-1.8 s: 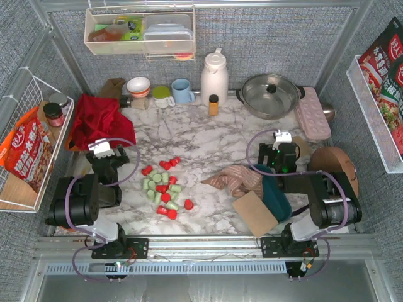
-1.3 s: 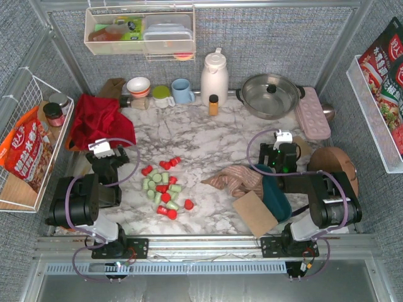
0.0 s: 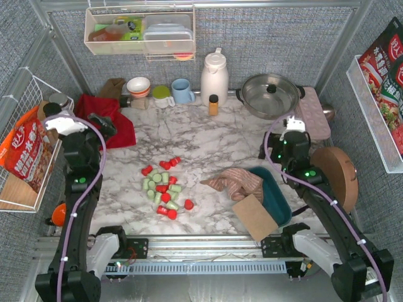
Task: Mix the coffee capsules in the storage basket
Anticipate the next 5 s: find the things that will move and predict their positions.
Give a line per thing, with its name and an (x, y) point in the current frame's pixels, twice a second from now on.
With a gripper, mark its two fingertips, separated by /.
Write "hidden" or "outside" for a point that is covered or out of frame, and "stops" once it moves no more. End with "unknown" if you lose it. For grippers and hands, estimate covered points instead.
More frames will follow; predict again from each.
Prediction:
striped pink-brown cloth: (236, 183) (236, 183) (236, 183) (236, 184) (235, 184) (234, 182) (234, 171) (233, 162) (233, 160) (228, 163) (227, 165)
robot's left gripper: (88, 129)/(108, 116) (92, 134)/(111, 123) (92, 133)/(111, 123) (94, 133)/(113, 123) (95, 134)/(114, 123) (95, 134)/(114, 123) (96, 134)/(115, 123) (119, 130)/(138, 126) (161, 138)/(179, 144) (186, 136)/(202, 147) (210, 151)/(223, 166)
robot's right gripper: (262, 146)/(283, 148) (231, 171)/(245, 163) (220, 179)/(230, 168) (222, 181)/(231, 169) (223, 176)/(227, 171) (225, 172)/(225, 172) (232, 158)/(232, 158) (242, 148)/(242, 148) (238, 153)/(238, 153) (231, 159)/(231, 159) (233, 159)/(233, 159)

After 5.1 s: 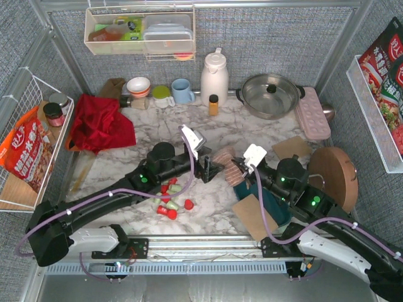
striped pink-brown cloth: (227, 165) (228, 169) (225, 162) (174, 136) (104, 127) (121, 130) (130, 128) (136, 129) (140, 129) stops
brown cardboard sheet: (255, 218) (255, 218) (255, 218) (255, 218) (255, 218) (255, 218) (255, 218) (252, 221) (247, 224) (237, 221) (231, 214)
robot's left gripper: (212, 151)/(225, 166) (226, 158)/(230, 165) (225, 154)/(225, 154) (160, 121)/(160, 121) (103, 116)/(103, 116) (108, 121)/(119, 115) (112, 114)/(131, 104) (118, 129)/(138, 122) stops
robot's right gripper: (233, 160)/(233, 160) (230, 162)/(230, 162) (231, 164)/(239, 154) (238, 157)/(255, 145) (237, 156)/(256, 146) (241, 169)/(263, 161) (239, 189)/(261, 181) (239, 205)/(259, 197) (237, 207)/(257, 200) (242, 201)/(249, 199) (244, 198)/(244, 198)

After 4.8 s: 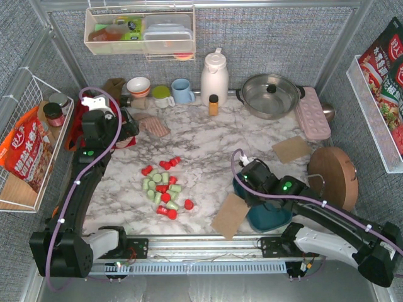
brown cardboard sheet: (230, 216) (232, 210) (230, 210) (229, 210) (227, 208) (229, 200) (258, 171) (281, 145) (278, 143) stops
robot's right gripper: (245, 199)/(245, 199) (243, 191)/(243, 191) (229, 187)/(246, 177) (231, 197)/(249, 189) (236, 195)/(241, 193) (239, 187)/(239, 187) (269, 138)/(269, 138) (293, 139)/(293, 139) (287, 133)/(305, 145) (269, 171)/(284, 176) (266, 181)/(275, 183)

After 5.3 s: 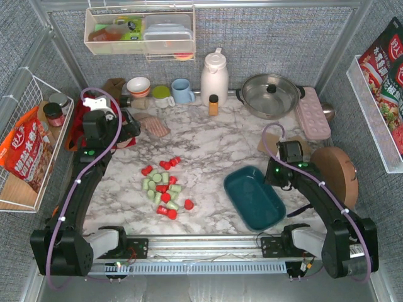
teal storage basket: (255, 198) (243, 184) (237, 164) (230, 146) stops
red coffee capsule: (175, 161) (175, 161) (175, 161) (175, 161) (175, 161) (175, 161) (175, 161) (175, 162) hidden hidden (212, 157)
robot's left gripper: (120, 130)/(140, 123) (122, 130)/(141, 123) (148, 131)/(167, 130) (155, 135)/(174, 136) (155, 148)/(175, 148) (163, 152)/(178, 155) (171, 154)/(183, 159) (169, 161)/(180, 165) (171, 161)/(179, 164) (188, 152)/(195, 156) (213, 158)/(218, 166)
robot's right gripper: (264, 180)/(268, 181) (263, 177)/(263, 177) (256, 152)/(256, 152) (246, 134)/(246, 134) (242, 133)/(248, 134) (250, 141)/(260, 141) (256, 145)/(267, 145) (255, 145)/(266, 146) (254, 146)/(265, 147) (244, 147)/(255, 147) (219, 158)/(228, 151)

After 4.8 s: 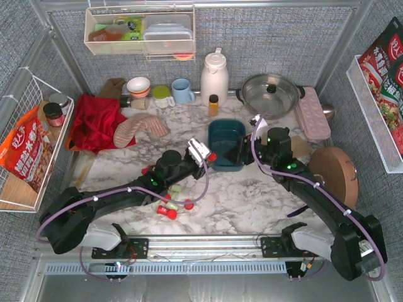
red coffee capsule: (212, 157) hidden (221, 163) hidden (222, 161) (219, 163) stops
robot's left gripper: (208, 155)/(214, 162) (218, 158)/(224, 166) (209, 151)/(227, 166) (184, 161)/(206, 158) (177, 179)/(195, 172) (167, 184)/(185, 177) (166, 183)/(184, 176) (172, 185)/(189, 180) (172, 183)/(190, 181) (168, 173)/(182, 187) (176, 178)/(180, 195)
robot's right gripper: (224, 154)/(233, 150) (215, 160)/(223, 154) (220, 157)/(223, 154) (230, 149)/(235, 147) (223, 148)/(233, 144) (222, 150)/(234, 145) (223, 152)/(233, 147) (222, 153)/(233, 148) (221, 153)/(232, 148) (221, 153)/(232, 148) (226, 145)/(237, 139)

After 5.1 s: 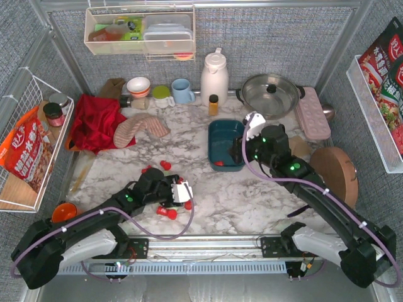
robot's left gripper: (178, 181)/(181, 197) (181, 183)/(182, 197) (182, 187)/(183, 197) (185, 183)/(186, 187) (191, 166)/(194, 172) (194, 164)/(197, 171) (191, 155)/(200, 178) (181, 149)/(196, 167) (177, 147)/(195, 157) (178, 168)/(189, 172) (174, 178)/(187, 182)
robot's right gripper: (228, 149)/(240, 143) (227, 155)/(239, 148) (228, 155)/(240, 148) (225, 157)/(237, 150) (200, 167)/(211, 157) (189, 170)/(199, 160) (192, 165)/(196, 161) (220, 148)/(227, 145) (219, 153)/(233, 146) (223, 151)/(237, 145) (223, 152)/(237, 145)

